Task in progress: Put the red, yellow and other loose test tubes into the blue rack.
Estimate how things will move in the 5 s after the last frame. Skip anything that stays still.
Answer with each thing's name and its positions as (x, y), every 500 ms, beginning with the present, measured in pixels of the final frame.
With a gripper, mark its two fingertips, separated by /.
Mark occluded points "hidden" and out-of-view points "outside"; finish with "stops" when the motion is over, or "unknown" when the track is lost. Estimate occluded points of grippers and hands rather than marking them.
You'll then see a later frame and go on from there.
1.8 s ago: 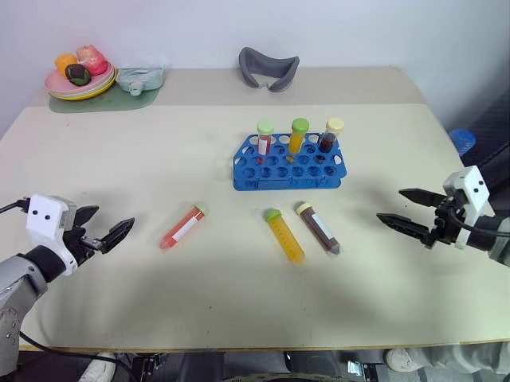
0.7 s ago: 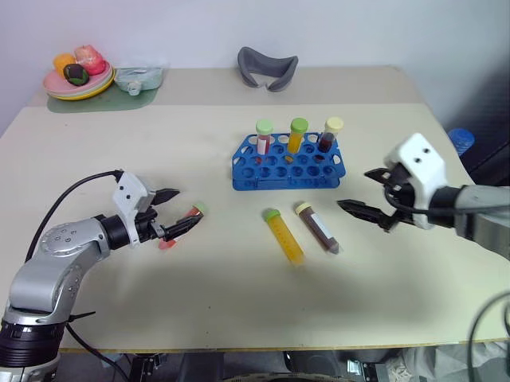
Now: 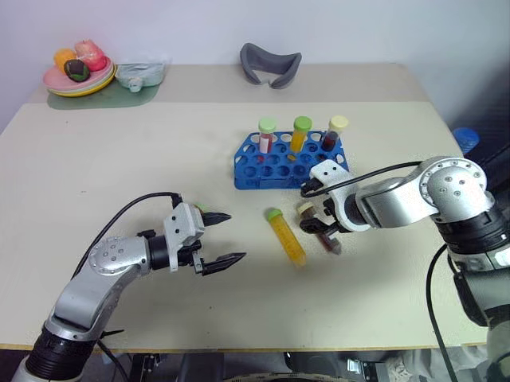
brown test tube with cream cap: (319, 228) (322, 227) (323, 227) (327, 185) (341, 143) (342, 143) (342, 144) (342, 145) (340, 145) (339, 147) (337, 155)
left gripper: (232, 216)/(247, 253) (227, 224)/(241, 262) (224, 228)/(238, 266) (221, 222)/(237, 259) (226, 206)/(245, 241) (229, 197)/(251, 229) (233, 190)/(257, 220) (233, 189)/(257, 219) (233, 189)/(257, 219) (232, 191)/(255, 221) (230, 193)/(253, 222)
right gripper: (300, 225)/(322, 199) (304, 220)/(321, 206) (305, 217)/(320, 209) (309, 175)/(327, 165) (330, 129)/(352, 124) (333, 128)/(356, 127) (336, 127)/(359, 130) (337, 128)/(360, 132) (335, 129)/(358, 132) (334, 133)/(356, 135) (330, 135)/(360, 134)

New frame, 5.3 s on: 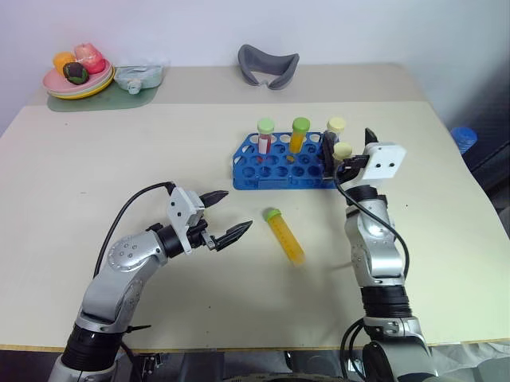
yellow test tube with green cap: (286, 237) (286, 237) (286, 237) (286, 237) (286, 237) (286, 237) (293, 233) (288, 222) (285, 137) (293, 143) (295, 148)
left gripper: (229, 192)/(253, 220) (198, 171)/(223, 199) (197, 176)/(220, 206) (196, 195)/(215, 228) (195, 205)/(214, 239) (195, 208)/(214, 241) (197, 203)/(215, 236) (194, 208)/(212, 241) (194, 203)/(215, 233) (201, 193)/(222, 223) (204, 190)/(226, 221)
right gripper: (325, 131)/(367, 128) (319, 185)/(349, 152) (276, 215)/(302, 189) (264, 229)/(290, 206) (266, 230)/(289, 211) (269, 229)/(288, 216) (277, 223)/(293, 215) (269, 212)/(286, 204) (268, 120)/(293, 113) (284, 125)/(307, 125) (287, 132)/(310, 132)

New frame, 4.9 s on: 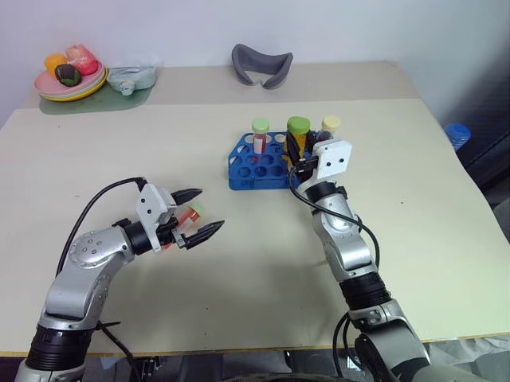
yellow test tube with green cap: (295, 147) (296, 154) (299, 161) stops
red test tube with light green cap: (183, 227) (183, 227) (183, 227) (182, 226) (178, 225) (174, 223) (172, 221) (208, 126) (272, 130) (271, 143) (271, 153)
left gripper: (202, 190)/(225, 220) (207, 187)/(230, 218) (200, 172)/(225, 204) (180, 165)/(199, 205) (178, 182)/(195, 210) (177, 199)/(191, 216) (177, 206)/(186, 216) (209, 107)/(225, 119) (265, 116)/(287, 120) (266, 130)/(287, 134) (268, 137)/(290, 143)
right gripper: (287, 131)/(310, 131) (285, 129)/(312, 125) (276, 119)/(317, 98) (260, 205)/(278, 158) (254, 221)/(267, 172) (247, 237)/(257, 187) (244, 240)/(253, 189) (271, 228)/(288, 190) (292, 206)/(317, 181) stops

